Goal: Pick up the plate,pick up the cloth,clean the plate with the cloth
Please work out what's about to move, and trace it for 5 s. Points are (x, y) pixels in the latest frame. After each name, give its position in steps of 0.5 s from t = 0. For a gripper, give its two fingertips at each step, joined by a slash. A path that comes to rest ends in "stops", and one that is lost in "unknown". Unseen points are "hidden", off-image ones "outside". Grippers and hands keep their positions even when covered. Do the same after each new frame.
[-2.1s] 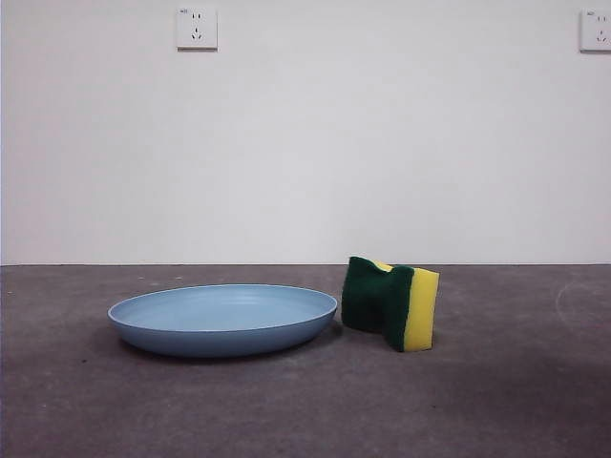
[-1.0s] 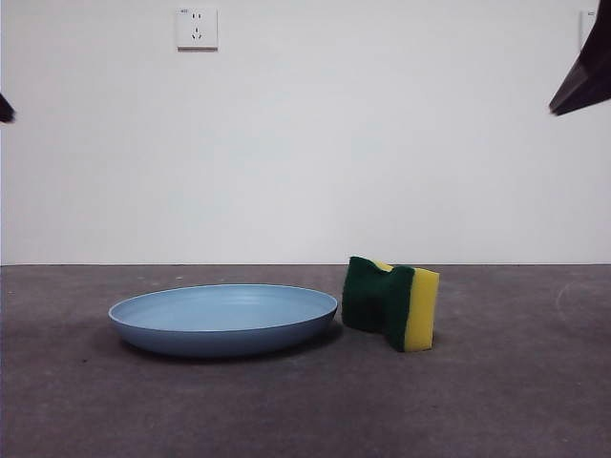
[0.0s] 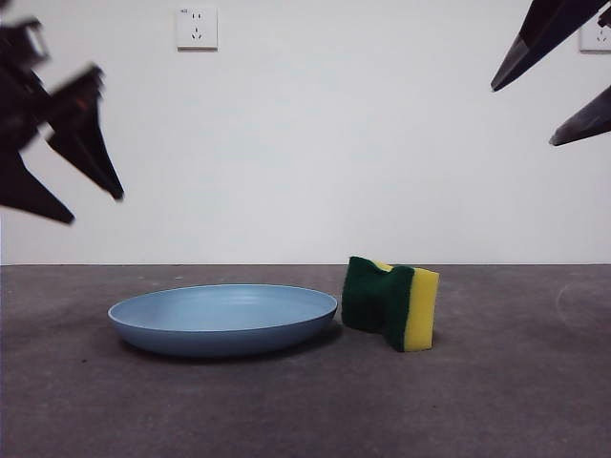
blue plate: (223, 320) (223, 320) (224, 320) (223, 310) (198, 217) (138, 83) (125, 54) (122, 49) (139, 83) (202, 152) (323, 149)
green and yellow sponge: (390, 303) (390, 303) (390, 303) (390, 303) (390, 303) (396, 305) (423, 312) (430, 313) (419, 246) (383, 115) (345, 136)
left gripper: (121, 198)/(73, 221) (140, 284)/(91, 300) (160, 309)/(117, 324) (143, 307)/(135, 311) (125, 192)/(118, 196) (66, 43)/(59, 48) (47, 8)/(39, 14) (43, 1)/(35, 7) (64, 39)/(56, 45) (132, 115)/(124, 120) (243, 110)/(235, 114)
right gripper: (493, 89)/(551, 143) (480, 85)/(538, 142) (460, 78)/(517, 140) (433, 69)/(488, 135) (367, 82)/(422, 147) (319, 176)/(377, 217) (366, 260)/(426, 267) (394, 298)/(447, 288) (401, 257)/(435, 240) (380, 121)/(395, 109) (337, 144)/(351, 130)

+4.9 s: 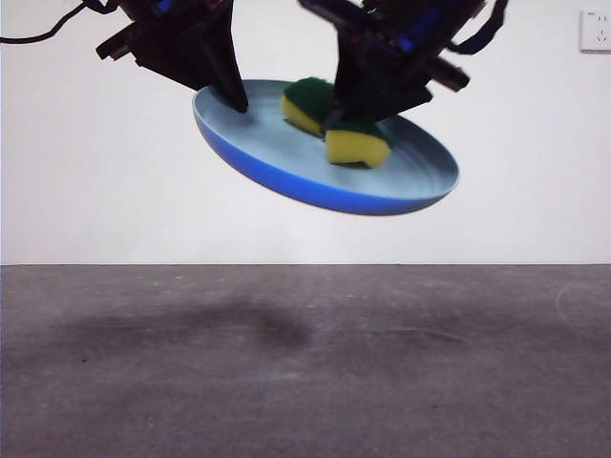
blue plate: (326, 148) (314, 153) (330, 147) (322, 148) (297, 171) (216, 279) (220, 320) stops
green and yellow sponge: (336, 123) (377, 186) (308, 136) (366, 167) (349, 78) (401, 0) hidden (425, 127) (429, 306) (433, 313) (433, 314)
left gripper: (244, 111)/(237, 114) (236, 110)/(228, 113) (251, 108)/(243, 111) (242, 109)/(234, 112) (219, 140)/(211, 142) (162, 232)/(150, 232) (168, 296)/(141, 293) (200, 143)/(144, 148) outside outside outside
right gripper: (327, 129)/(343, 116) (370, 201)/(382, 182) (299, 149)/(315, 133) (361, 181)/(374, 164) (327, 114)/(343, 103) outside outside (418, 137)/(434, 124) (420, 310)/(440, 299) (390, 300)/(472, 298) (448, 81)/(476, 84)

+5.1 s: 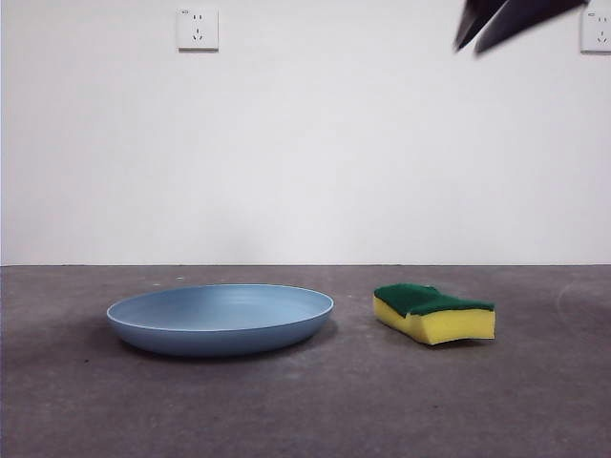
right gripper: (456, 50)/(476, 53) outside outside (542, 1)/(546, 6) (542, 1)/(546, 6) (542, 1)/(546, 6) (542, 1)/(546, 6) (542, 1)/(546, 6) (542, 1)/(546, 6) (542, 1)/(546, 6) outside

